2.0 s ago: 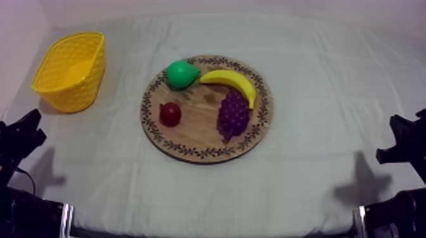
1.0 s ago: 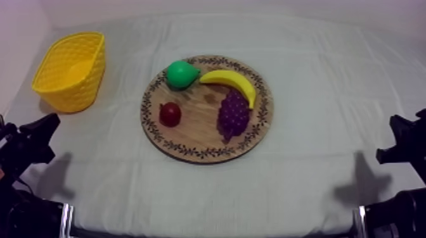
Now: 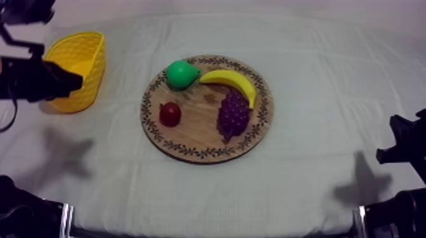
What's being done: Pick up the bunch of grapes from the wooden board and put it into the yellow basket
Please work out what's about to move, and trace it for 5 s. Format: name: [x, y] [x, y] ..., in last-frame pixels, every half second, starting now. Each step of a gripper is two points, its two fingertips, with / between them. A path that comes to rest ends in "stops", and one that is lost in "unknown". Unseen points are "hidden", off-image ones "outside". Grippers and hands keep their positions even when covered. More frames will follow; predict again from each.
purple grape bunch: [234, 116] [234, 116] [234, 116] [234, 116] [234, 116] [234, 116] [234, 116] [234, 116] [235, 113] [236, 108] [237, 97]
robot's left gripper: [77, 88]/[77, 88] [122, 67]/[122, 67] [182, 89]/[182, 89] [234, 97]/[234, 97] [238, 95]/[250, 99] [215, 91]/[263, 105] [204, 102]/[253, 114] [208, 107]/[253, 119] [208, 107]/[250, 117] [213, 110]/[244, 118] [217, 90]/[251, 98]

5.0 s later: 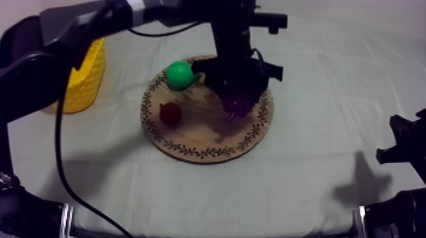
purple grape bunch: [237, 97] [228, 64] [167, 36] [126, 36] [86, 37] [64, 44] [69, 57] [73, 66] [77, 75] [79, 79] [79, 79]
robot's left gripper: [217, 90]/[251, 98] [204, 56]/[241, 62] [148, 35]/[182, 37] [83, 31]/[112, 27] [48, 35]/[75, 28] [53, 50]/[79, 44] [57, 65]/[83, 59] [52, 67]/[86, 59] [46, 60]/[77, 52] [40, 60]/[62, 53] [38, 73]/[46, 71]

